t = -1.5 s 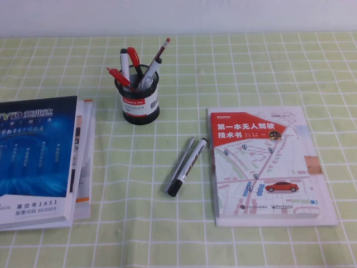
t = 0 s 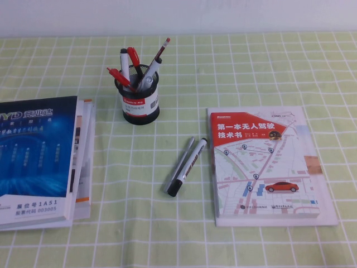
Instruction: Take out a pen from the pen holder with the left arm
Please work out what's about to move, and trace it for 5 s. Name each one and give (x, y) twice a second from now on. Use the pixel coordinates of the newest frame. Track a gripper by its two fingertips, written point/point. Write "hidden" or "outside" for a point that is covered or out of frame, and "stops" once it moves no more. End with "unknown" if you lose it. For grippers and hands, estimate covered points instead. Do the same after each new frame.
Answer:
robot's left gripper: outside outside (12, 135)/(12, 135) (86, 144)/(86, 144) (116, 131)/(116, 131) (150, 99)/(155, 101) (131, 78)/(152, 85) (143, 73)/(162, 80) (143, 72)/(161, 80) (145, 74)/(155, 78) (148, 75)/(153, 78)

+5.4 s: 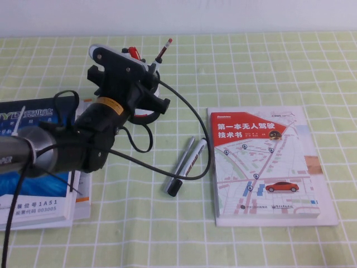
white paint marker: (144, 87) (130, 62) (111, 77) (119, 138) (143, 153) (155, 161) (156, 162) (157, 151) (158, 153) (159, 155) (160, 157)
robot's left gripper: (146, 65)/(151, 68) (131, 24)/(137, 27) (104, 37)/(111, 40) (125, 105)/(131, 107) (159, 116)/(165, 118) (166, 130)/(171, 132) (171, 134)/(176, 135) (173, 122)/(178, 124) (173, 121)/(187, 126) (172, 107)/(187, 112) (163, 113)/(163, 113)

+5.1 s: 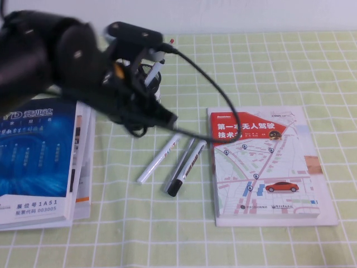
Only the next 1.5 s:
robot's left gripper: (152, 117)/(152, 117) (90, 156)/(90, 156) (72, 180)/(72, 180) (21, 168)/(21, 168)

